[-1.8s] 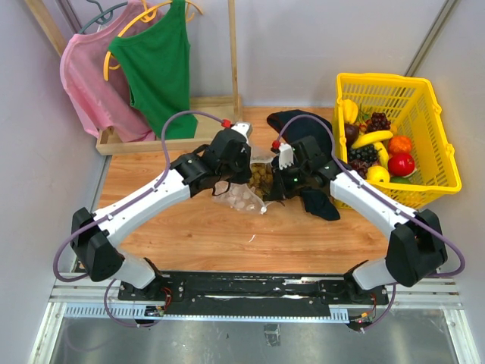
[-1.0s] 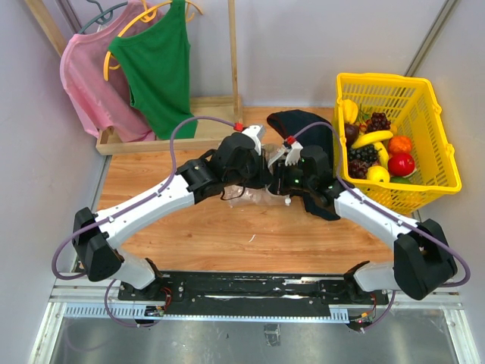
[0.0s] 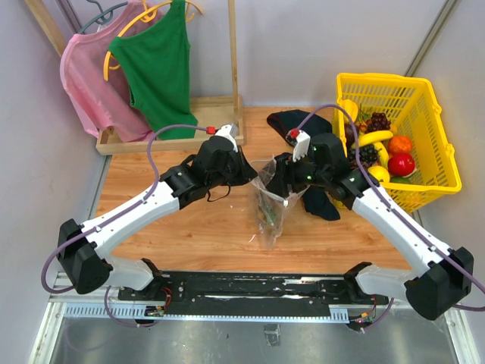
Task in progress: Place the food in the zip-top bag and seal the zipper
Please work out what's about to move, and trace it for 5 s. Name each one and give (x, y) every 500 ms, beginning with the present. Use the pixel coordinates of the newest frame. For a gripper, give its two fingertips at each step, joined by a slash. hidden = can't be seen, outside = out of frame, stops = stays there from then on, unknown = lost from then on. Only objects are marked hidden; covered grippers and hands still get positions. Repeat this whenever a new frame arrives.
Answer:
clear dotted zip-top bag: (271, 199) (271, 193) (268, 189) (262, 185) (255, 181) (256, 182) (258, 184) (263, 181) (272, 177) (265, 176) (258, 176)
brown longan bunch: (268, 209) (267, 205) (264, 201) (256, 196) (249, 191) (251, 191) (253, 191) (260, 187) (271, 179) (262, 182) (254, 187)
robot's left gripper: (256, 172)/(256, 172) (255, 172)/(255, 172) (255, 170)/(255, 170) (238, 150)/(238, 150) (243, 157)/(243, 157) (246, 160)/(246, 160) (245, 163)/(245, 163) (246, 163)/(246, 163) (245, 169)/(249, 169) (250, 174)/(250, 174) (242, 168)/(242, 168)
robot's right gripper: (266, 188)/(279, 181) (275, 180)/(291, 169) (279, 179)/(296, 170) (279, 159)/(298, 150) (267, 171)/(283, 161) (268, 177)/(285, 168) (280, 177)/(303, 168) (282, 172)/(284, 172) (276, 162)/(277, 162) (278, 159)/(279, 159) (277, 164)/(286, 161)

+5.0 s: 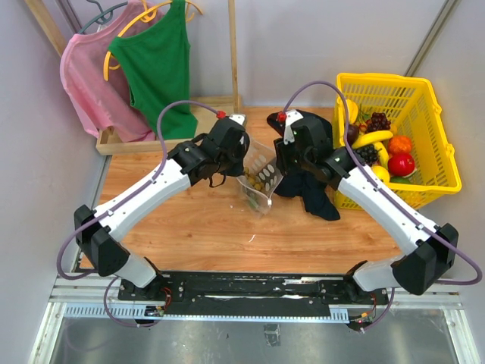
large red grape bunch: (360, 168) (360, 168) (360, 168) (359, 168) (360, 168) (365, 168) (370, 164) (370, 169) (371, 167) (375, 148) (355, 138)
robot's right gripper: (278, 164)/(286, 161) (313, 146)/(334, 142) (362, 154)/(382, 159) (347, 163)/(364, 171) (355, 165)/(356, 165) (367, 157)/(368, 158) (381, 145)/(382, 145) (376, 160)/(378, 161) (376, 154)/(377, 155) (387, 120)/(388, 120) (369, 108)/(371, 108)

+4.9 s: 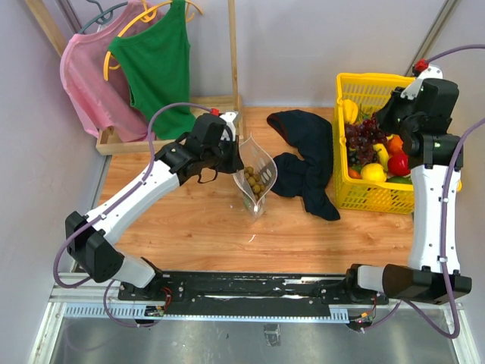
brown longan bunch: (254, 185) (256, 187) (258, 188) (258, 189) (258, 190) (258, 192) (258, 194) (257, 196) (255, 196) (253, 197) (262, 194)
large red grape bunch: (366, 138) (325, 139) (288, 141) (269, 145) (264, 161) (266, 171) (265, 173) (262, 175) (260, 173) stops
robot's right gripper: (377, 114)/(379, 114) (334, 106)/(336, 106) (280, 115)/(282, 115) (266, 112)/(268, 111) (261, 142)/(262, 141) (264, 153)/(265, 153) (259, 151)/(260, 151) (246, 152)/(252, 150) (246, 151)/(261, 144) (270, 159)/(290, 151) (274, 168)/(275, 167)

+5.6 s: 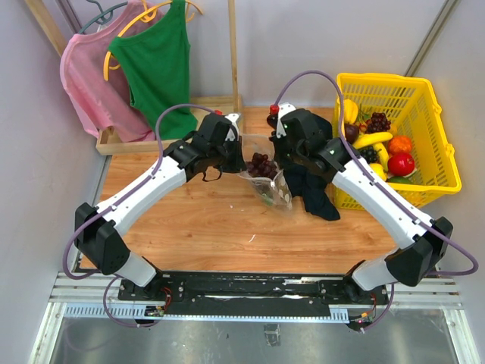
clear dotted zip-top bag: (266, 174) (258, 179) (256, 181) (255, 183) stops
brown longan bunch: (272, 190) (257, 196) (255, 197) stops
large red grape bunch: (261, 168) (255, 172) (254, 174) (253, 174) (251, 174) stops
yellow lemon: (373, 174) hidden (373, 174) (373, 174) (372, 174) (373, 174) (375, 165) (352, 155) (312, 146) (273, 151) (249, 156)
robot's left gripper: (246, 167)/(246, 167) (244, 168)/(244, 168) (241, 171)/(241, 171) stops
robot's right gripper: (276, 157)/(276, 157) (283, 160)/(291, 157) (341, 145)/(366, 143) (370, 162)/(400, 170) (362, 169)/(388, 180) (359, 175)/(381, 184) (363, 163)/(386, 172) (353, 141)/(381, 145) (296, 145)/(323, 137) (245, 150)/(266, 138) (239, 166)/(259, 154)

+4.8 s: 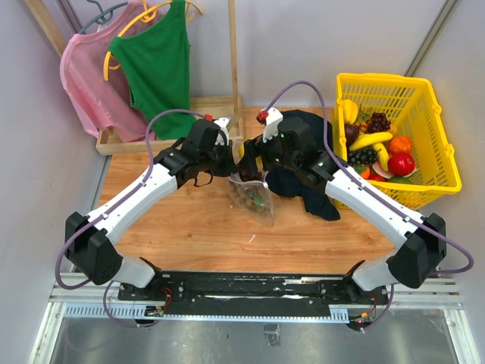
brown longan bunch: (252, 197) (252, 197) (252, 198) (250, 199) (256, 194) (257, 192) (242, 200) stops
large red grape bunch: (248, 175) (247, 177) (246, 180) (244, 182) (250, 176) (250, 175) (237, 187) stops
yellow lemon: (251, 154) (250, 161) (251, 170) (251, 173) (252, 172) (253, 171) (250, 177) stops
robot's right gripper: (240, 163)/(260, 151) (238, 167)/(260, 154) (248, 161)/(272, 147) (259, 162)/(278, 154) (270, 152)/(271, 152) (274, 150)/(274, 150) (273, 153)/(281, 149) (322, 140)/(348, 135) (368, 145)/(395, 152) (369, 138)/(390, 154) (368, 130)/(386, 146)

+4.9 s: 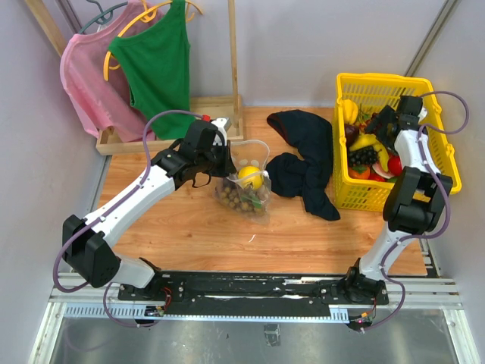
yellow lemon: (250, 177) (250, 177) (250, 177) (250, 177) (251, 177) (252, 178) (252, 179) (253, 179) (257, 182) stops
yellow banana: (370, 140) (370, 141) (373, 132) (378, 125) (374, 117) (327, 117) (284, 129) (263, 155) (262, 166) (260, 163) (261, 167)
dark red apple: (350, 134) (350, 134) (350, 129) (351, 136) (351, 146) (351, 148) (351, 148) hidden hidden hidden (351, 148)
robot's right gripper: (369, 132)/(387, 148) (373, 132)/(384, 143) (376, 122)/(382, 127) (385, 108)/(391, 113) (382, 100)/(390, 103) (325, 101)/(334, 101) (273, 114)/(280, 113) (250, 143)/(258, 141) (250, 159)/(258, 156) (248, 151)/(256, 149) (248, 158)/(255, 156)

